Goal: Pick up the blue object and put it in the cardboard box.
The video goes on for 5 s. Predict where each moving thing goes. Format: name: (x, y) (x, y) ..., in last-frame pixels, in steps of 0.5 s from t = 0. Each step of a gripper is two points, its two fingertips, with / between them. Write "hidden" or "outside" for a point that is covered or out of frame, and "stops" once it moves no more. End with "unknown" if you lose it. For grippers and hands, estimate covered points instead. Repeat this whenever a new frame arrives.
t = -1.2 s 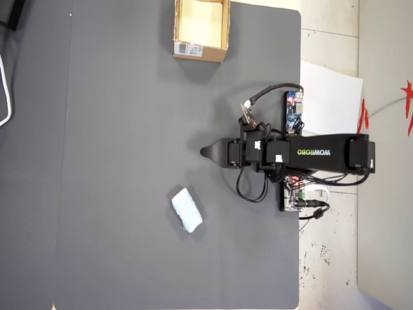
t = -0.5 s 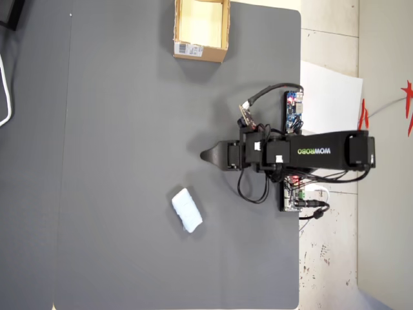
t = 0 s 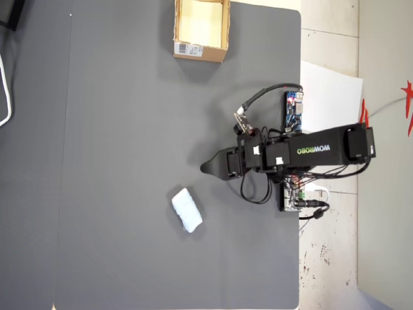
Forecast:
light blue rolled cloth: (187, 210) (187, 210) (187, 210) (187, 210) (187, 210) (189, 210) (189, 209) (191, 191) (197, 156) (205, 103) (202, 40)
black robot gripper: (201, 169)/(203, 169) (203, 184)/(206, 183) (207, 198)/(210, 197) (203, 209)/(209, 206) (188, 224)/(203, 216) (187, 223)/(200, 216) (187, 224)/(198, 218) (187, 210)/(196, 207) (190, 173)/(198, 172) (195, 113)/(200, 117) (190, 38)/(194, 54)

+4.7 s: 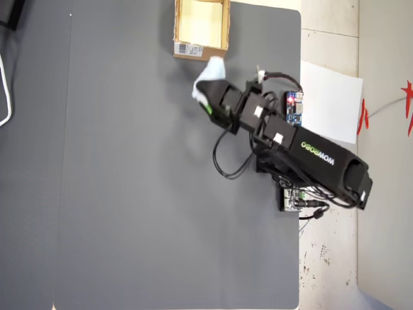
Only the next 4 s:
light blue rolled cloth: (208, 79) (197, 14) (205, 12) (212, 11) (216, 10) stops
black robot gripper: (197, 85)/(201, 92) (185, 8)/(189, 28) (182, 19)/(188, 39) (180, 30)/(188, 50) (182, 55)/(190, 72) (191, 103)/(196, 112) (200, 150)/(203, 151) stops

